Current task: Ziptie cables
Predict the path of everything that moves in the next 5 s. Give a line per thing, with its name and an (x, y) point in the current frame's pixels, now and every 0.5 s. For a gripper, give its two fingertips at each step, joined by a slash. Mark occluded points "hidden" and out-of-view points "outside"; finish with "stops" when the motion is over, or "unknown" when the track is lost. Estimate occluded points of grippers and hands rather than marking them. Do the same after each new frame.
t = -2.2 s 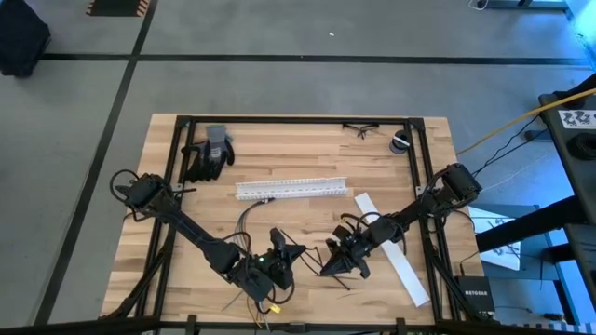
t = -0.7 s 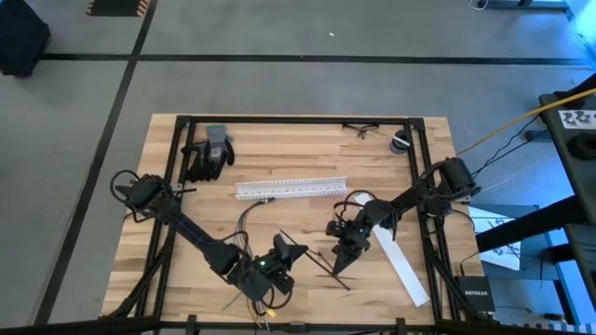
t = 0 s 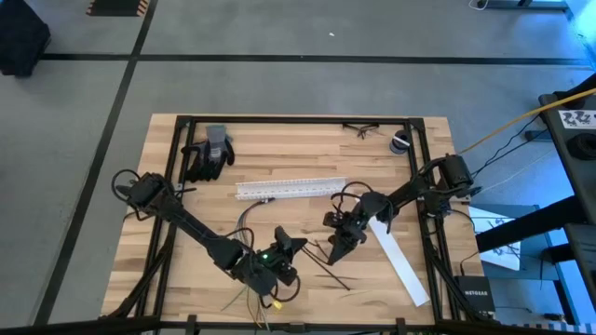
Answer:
black looped zip tie: (317, 246) (316, 242) (313, 237) (313, 235) (314, 234) (315, 236) (316, 240) (315, 241) (314, 239) (312, 233) (312, 225)
robot's right gripper: (329, 264)/(329, 264) (325, 260)/(325, 260) (317, 249)/(317, 249) (322, 260)/(321, 260) (322, 250)/(319, 246) (323, 242)/(319, 239) (319, 231)/(314, 227) (316, 235)/(313, 233) (312, 229)/(312, 229) (316, 219)/(316, 219) (322, 210)/(322, 210)

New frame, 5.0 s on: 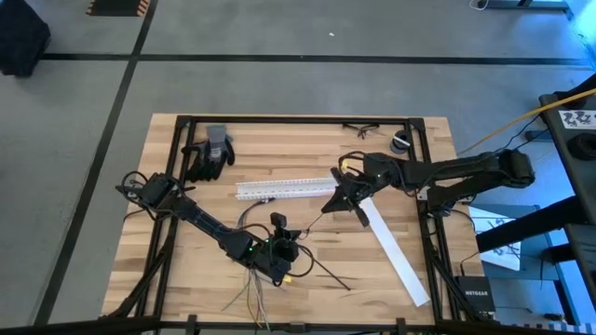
black looped zip tie: (312, 225) (312, 247) (312, 248) (308, 245) (304, 243) (304, 243) (304, 243) (305, 242) (307, 235) (308, 230) (313, 231)
robot's right gripper: (322, 210)/(322, 210) (336, 202)/(335, 199) (346, 222)/(345, 215) (324, 239)/(322, 232) (308, 253)/(306, 245) (310, 251)/(308, 244) (312, 252)/(310, 244) (311, 249)/(309, 242) (310, 242)/(310, 242) (318, 232)/(318, 232) (324, 222)/(324, 221)

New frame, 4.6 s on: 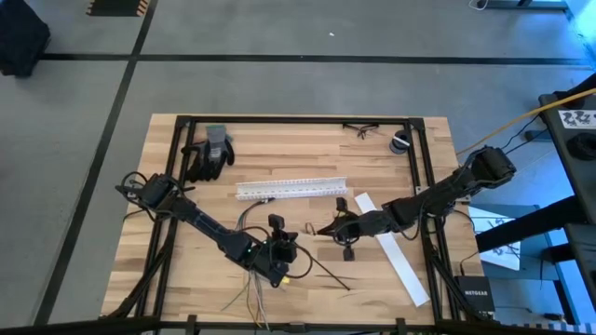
black looped zip tie: (308, 230) (315, 231) (323, 220) (321, 214) stops
black straight zip tie: (316, 260) (316, 260) (316, 260) (316, 260) (315, 260) (315, 261) (315, 257) (312, 256) (308, 258) (306, 255) (303, 252)
robot's left gripper: (298, 233)/(298, 233) (300, 230)/(300, 232) (287, 235)/(289, 245) (291, 250)/(291, 259) (295, 256)/(294, 266) (296, 256)/(295, 266) (306, 250)/(306, 259) (308, 252)/(308, 261) (311, 255)/(309, 263) (308, 259)/(306, 264) (307, 257)/(307, 257)
robot's right gripper: (318, 232)/(318, 232) (325, 221)/(326, 218) (342, 244)/(341, 232) (338, 287)/(337, 276) (334, 285)/(335, 274) (337, 275)/(337, 275) (338, 253)/(338, 253) (331, 254)/(331, 254) stops

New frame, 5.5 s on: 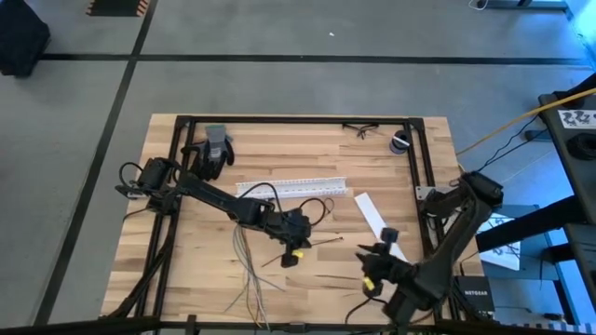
black straight zip tie: (301, 248) (301, 260) (302, 271) (304, 280) (302, 285) (305, 284) (310, 271) (307, 242) (303, 229) (304, 229) (310, 232)
robot's left gripper: (310, 247)/(310, 247) (316, 247)/(316, 247) (317, 251)/(317, 251) (306, 283)/(306, 283) (302, 288)/(302, 288) (306, 284)/(305, 285) (308, 260)/(305, 265) (303, 238)/(303, 245) (304, 220)/(305, 226) (306, 222)/(306, 223) (307, 225)/(307, 225)
robot's right gripper: (357, 252)/(359, 245) (353, 256)/(358, 246) (345, 260)/(349, 250) (320, 279)/(320, 266) (316, 294)/(313, 283) (314, 285)/(314, 284) (315, 272)/(315, 272) (311, 239)/(311, 239) (306, 229)/(306, 229) (306, 231)/(306, 229) (335, 236)/(338, 227)

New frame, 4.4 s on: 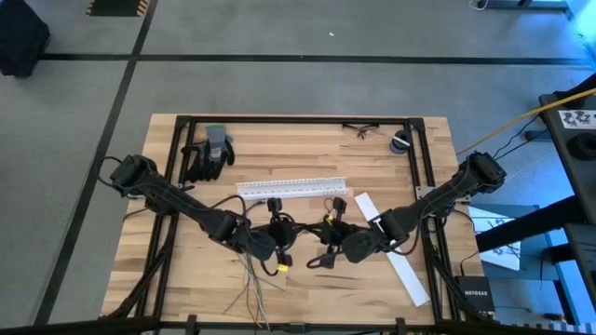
black straight zip tie: (303, 228) (309, 231) (314, 234) (313, 234) (313, 235) (312, 235) (312, 236) (311, 238) (308, 233) (304, 234) (302, 234)
robot's left gripper: (306, 222)/(306, 223) (306, 224)/(306, 224) (316, 233)/(316, 233) (317, 232)/(317, 232) (318, 231)/(318, 233) (322, 223)/(323, 230) (325, 225)/(325, 228) (324, 223)/(324, 223) (323, 218)/(323, 218) (324, 215)/(324, 215) (324, 212)/(324, 212)
robot's right gripper: (306, 229)/(306, 229) (334, 233)/(335, 225) (310, 244)/(311, 236) (303, 240)/(303, 235) (303, 239)/(303, 239) (303, 239)/(303, 239) (303, 239)/(303, 239) (307, 241)/(308, 236) (321, 244)/(321, 240) (303, 236)/(301, 236) (298, 242)/(296, 241)

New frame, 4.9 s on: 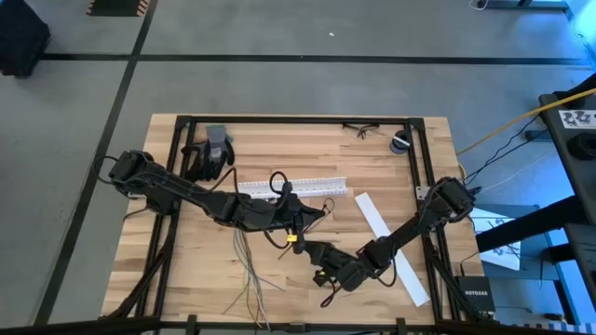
robot's right gripper: (299, 241)/(297, 240) (296, 249)/(293, 247) (297, 251)/(294, 251) (300, 249)/(297, 249) (298, 246)/(295, 246) (293, 237)/(289, 236) (290, 229)/(289, 229) (292, 236)/(292, 236) (296, 243)/(292, 242) (294, 234)/(290, 236) (290, 244)/(290, 244)

